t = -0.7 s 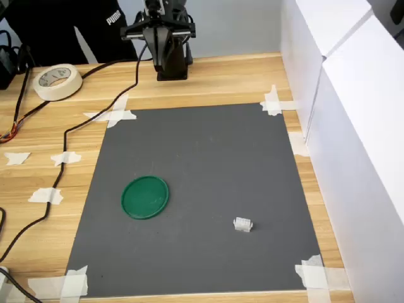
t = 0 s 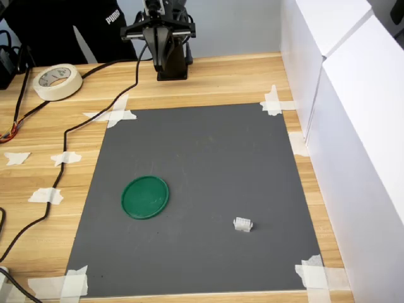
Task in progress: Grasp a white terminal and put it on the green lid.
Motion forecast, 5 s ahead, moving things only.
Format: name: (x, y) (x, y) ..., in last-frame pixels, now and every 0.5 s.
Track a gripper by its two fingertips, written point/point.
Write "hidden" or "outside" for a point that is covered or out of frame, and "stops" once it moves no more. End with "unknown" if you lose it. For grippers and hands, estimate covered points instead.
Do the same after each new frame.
gripper: (161, 72)/(161, 72) (161, 72)/(161, 72) (161, 79)/(161, 79) (170, 58)/(170, 58) (167, 36)/(167, 36) (216, 66)/(216, 66) (242, 133)/(239, 136) (255, 165)/(241, 194) (258, 185)/(246, 218) (253, 202)/(240, 235) (247, 218)/(241, 228)

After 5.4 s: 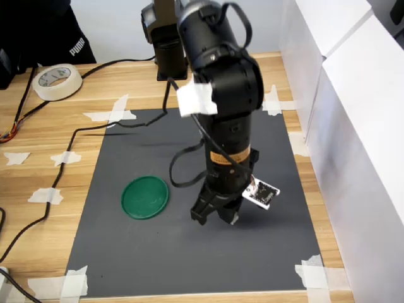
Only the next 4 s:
white terminal block: (231, 215) (170, 176) (141, 175) (138, 185) (131, 195) (127, 199) stops
gripper: (230, 213)/(226, 217) (173, 174)/(167, 178) (143, 171)/(138, 174) (141, 184)/(135, 187) (150, 177)/(125, 191) (145, 155)/(120, 164) (91, 106)/(90, 106) (126, 66)/(126, 66) (144, 57)/(144, 57)

